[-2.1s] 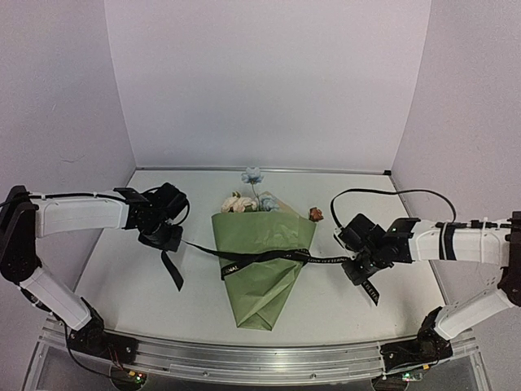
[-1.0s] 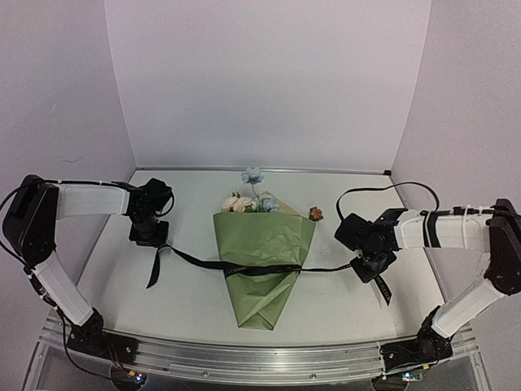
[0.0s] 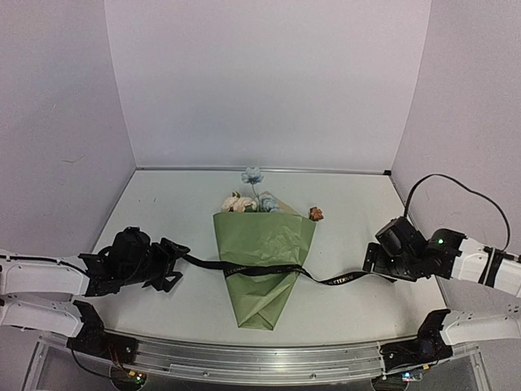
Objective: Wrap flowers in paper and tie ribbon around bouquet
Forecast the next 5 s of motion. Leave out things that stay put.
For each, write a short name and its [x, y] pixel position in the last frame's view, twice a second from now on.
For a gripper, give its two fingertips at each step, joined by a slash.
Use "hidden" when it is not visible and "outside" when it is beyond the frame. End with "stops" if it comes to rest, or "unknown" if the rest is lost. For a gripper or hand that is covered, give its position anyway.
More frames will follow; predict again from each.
black printed ribbon: [262, 270] [262, 270] [262, 270] [262, 270] [262, 270] [262, 270] [262, 270] [263, 268] [265, 263] [268, 257] [265, 258]
left gripper: [190, 249]/[182, 275] [208, 257]/[205, 283] [214, 260]/[214, 276] [216, 258]/[216, 263] [219, 258]/[218, 262] [219, 259]/[219, 263] [220, 259]/[219, 263] [215, 258]/[214, 262] [201, 253]/[200, 257] [187, 247]/[186, 251] [172, 249]/[171, 253]
right gripper: [366, 267]/[375, 272] [355, 267]/[366, 273] [351, 266]/[361, 273] [334, 271]/[345, 280] [315, 280]/[327, 296] [306, 283]/[324, 300] [299, 278]/[314, 291] [302, 271]/[311, 279] [309, 264]/[315, 270] [315, 256]/[319, 260] [330, 256]/[332, 260]

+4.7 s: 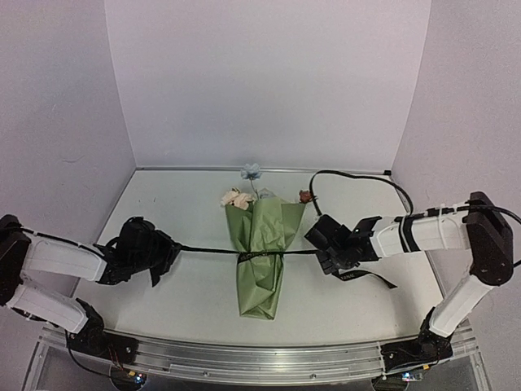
green paper-wrapped bouquet: [261, 243] [260, 242] [258, 242] [256, 245] [251, 245] [247, 246] stops
black printed ribbon: [269, 255] [261, 261] [254, 267] [254, 270] [251, 272] [248, 274] [254, 275] stops
left gripper: [182, 245]/[181, 249] [164, 253]/[163, 257] [147, 260]/[146, 264] [144, 259]/[143, 263] [140, 257]/[139, 261] [135, 254]/[134, 258] [132, 227]/[130, 231] [132, 214]/[131, 219] [133, 206]/[131, 210] [132, 203]/[131, 207] [132, 202]/[130, 209]
right gripper: [317, 253]/[321, 257] [340, 258]/[342, 263] [363, 264]/[364, 269] [365, 269]/[367, 274] [366, 273]/[368, 278] [367, 278]/[370, 283] [344, 281]/[354, 286] [267, 261]/[274, 268] [209, 251]/[216, 259] [185, 251]/[193, 258] [192, 259]/[197, 265]

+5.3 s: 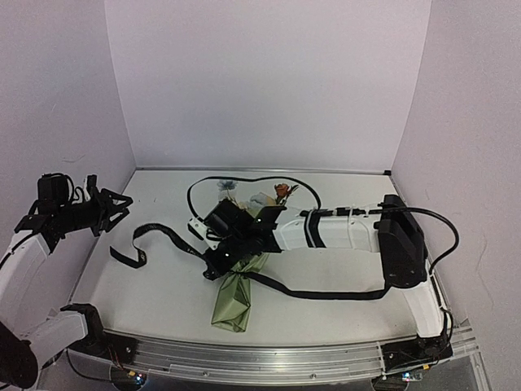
green paper-wrapped bouquet: [243, 248] [245, 248] [246, 248] [249, 246] [253, 244] stops
black printed ribbon: [252, 275] [259, 275] [266, 275] [269, 275] [271, 274] stops
left gripper: [133, 200]/[129, 212] [175, 211]/[172, 220] [216, 223]/[215, 229] [235, 223]/[234, 227] [242, 217]/[241, 221] [248, 215]/[247, 219] [256, 232]/[255, 237] [264, 249]/[262, 254] [271, 259]/[268, 265] stops
right gripper: [204, 272]/[208, 276] [230, 266]/[233, 271] [256, 261]/[259, 265] [269, 261]/[271, 265] [275, 265]/[277, 269] [280, 267]/[282, 271] [282, 266]/[285, 272] [284, 265]/[287, 272] [295, 267]/[301, 278] [339, 276]/[347, 289] [380, 288]/[393, 294]

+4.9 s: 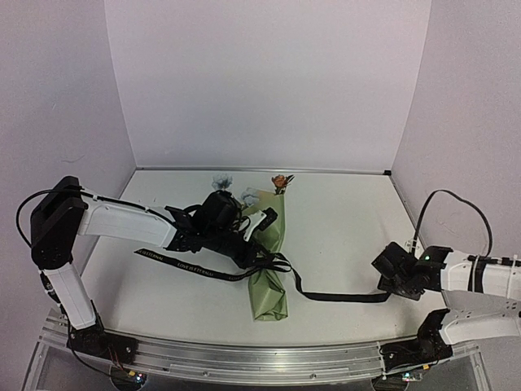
black printed ribbon: [274, 273] [274, 273] [271, 272] [262, 269] [257, 267] [251, 265] [247, 264] [247, 261] [243, 261] stops
left gripper: [274, 257]/[271, 262] [274, 257]/[272, 262] [276, 256]/[274, 262] [279, 251]/[277, 257] [279, 235]/[277, 240] [278, 219]/[277, 224] [278, 207]/[277, 211] [269, 198]/[268, 202] [252, 199]/[251, 203] [243, 197]/[242, 201] [240, 198]/[239, 202]
right gripper: [379, 286]/[394, 293] [381, 293]/[389, 298] [373, 277]/[377, 280] [348, 233]/[351, 236] [316, 207]/[319, 211] [285, 182]/[287, 185] [260, 165]/[262, 169] [256, 170]/[265, 182] [285, 222]/[306, 234] [291, 270]/[296, 276] [291, 273]/[294, 277]

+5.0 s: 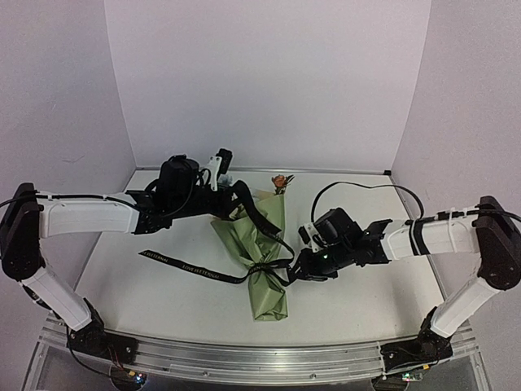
black printed ribbon: [240, 259] [237, 258] [234, 253] [243, 260] [251, 264] [258, 268] [263, 271] stops
left gripper: [240, 198]/[239, 202] [230, 204]/[230, 208] [229, 229]/[228, 233] [264, 262]/[262, 266] [300, 267]/[297, 271] [317, 272]/[313, 278] [322, 242]/[315, 256] [275, 214]/[274, 219] [257, 228]/[256, 232] [260, 235]/[259, 239] [265, 241]/[263, 245]
right gripper: [291, 273]/[294, 277] [292, 268]/[295, 272] [286, 242]/[289, 246] [275, 227]/[278, 231] [277, 228]/[279, 232] [277, 228]/[279, 232] [276, 229]/[279, 233] [273, 235]/[275, 239] [267, 242]/[269, 246] stops

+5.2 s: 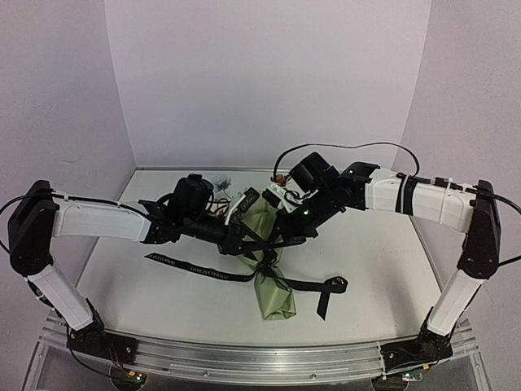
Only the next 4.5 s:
left gripper: [267, 244]/[265, 248] [267, 241]/[265, 245] [260, 243]/[259, 247] [254, 237]/[253, 242] [252, 236]/[250, 240] [250, 234]/[248, 238] [248, 232]/[246, 236] stops
right gripper: [266, 244]/[269, 248] [266, 244]/[269, 248] [267, 246]/[275, 252] [284, 259]/[303, 270] [280, 276]/[295, 288] [287, 280]/[303, 292] [296, 284]/[312, 295] [293, 290]/[308, 296] [291, 285]/[304, 292] [291, 288]/[299, 292]

